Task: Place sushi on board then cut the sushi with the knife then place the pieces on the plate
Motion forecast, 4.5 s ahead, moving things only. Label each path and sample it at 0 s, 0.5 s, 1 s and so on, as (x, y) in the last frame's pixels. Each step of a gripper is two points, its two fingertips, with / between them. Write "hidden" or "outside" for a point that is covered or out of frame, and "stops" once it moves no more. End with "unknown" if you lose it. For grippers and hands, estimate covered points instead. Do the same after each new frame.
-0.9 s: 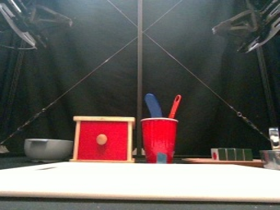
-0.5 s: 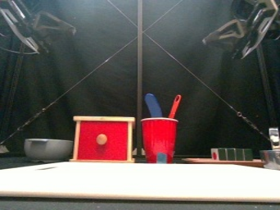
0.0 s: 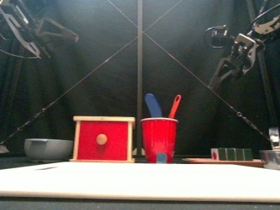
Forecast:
green toy sushi roll: (232, 154) (232, 154) (232, 154) (232, 154) (232, 154) (232, 153) (232, 126) (228, 117) (222, 115) (211, 121)
robot's left gripper: (72, 36)/(71, 36) (73, 40)/(73, 40) (74, 40)/(74, 40) (74, 41)/(74, 41) (74, 41)/(74, 41) (74, 41)/(74, 41) (75, 41)/(75, 41) (79, 44)/(79, 44) (80, 48)/(80, 48) (78, 52)/(78, 51)
robot's right gripper: (211, 84)/(211, 84) (222, 102)/(220, 107) (229, 125)/(222, 125) (230, 139)/(222, 140) (230, 154)/(223, 154) (230, 152)/(225, 154) (229, 120)/(228, 128) (221, 107)/(228, 120) (213, 102)/(224, 119) (192, 110)/(212, 127)

